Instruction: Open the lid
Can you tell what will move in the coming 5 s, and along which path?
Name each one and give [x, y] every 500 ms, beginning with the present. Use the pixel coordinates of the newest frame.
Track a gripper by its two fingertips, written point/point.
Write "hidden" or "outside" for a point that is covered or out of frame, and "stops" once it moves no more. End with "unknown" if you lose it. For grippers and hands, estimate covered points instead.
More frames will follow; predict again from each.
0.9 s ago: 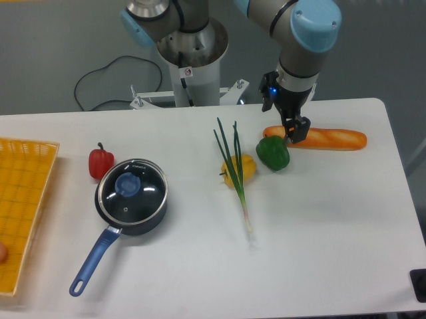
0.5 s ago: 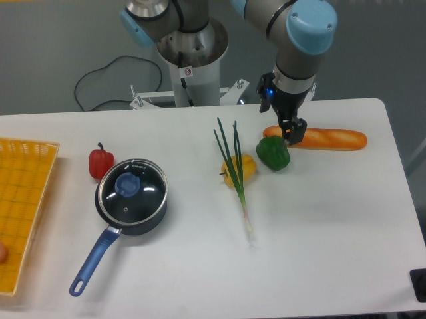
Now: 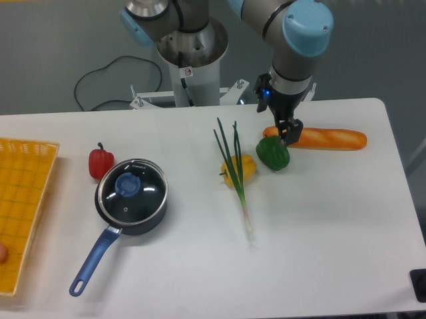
gripper: [280, 143]/[262, 112] [273, 143]/[252, 114] [259, 147]/[237, 119] [240, 150]/[212, 126] [217, 163]/[185, 145] [191, 175]/[157, 160] [165, 183]/[131, 169] [158, 191]/[126, 177] [157, 192]/[126, 178] [155, 192]/[124, 178] [146, 192]/[116, 176]

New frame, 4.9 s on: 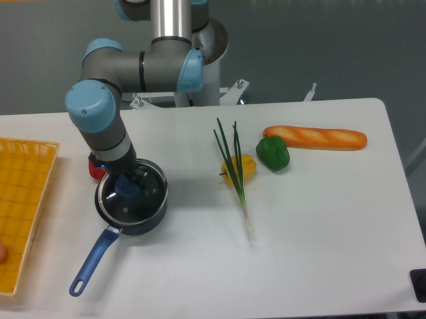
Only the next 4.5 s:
glass lid with blue knob: [132, 191] [132, 191] [132, 191] [132, 191] [132, 191] [130, 191] [131, 192] [146, 196] [179, 198] [214, 196]
gripper: [147, 192]/[117, 177] [144, 191]/[115, 176] [145, 191]/[116, 176] [143, 192]/[114, 176] [142, 191]/[117, 177] [139, 188]/[121, 179] [141, 189]/[123, 179] [155, 195]/[138, 184] [191, 198]/[174, 184] [228, 196]/[212, 181]

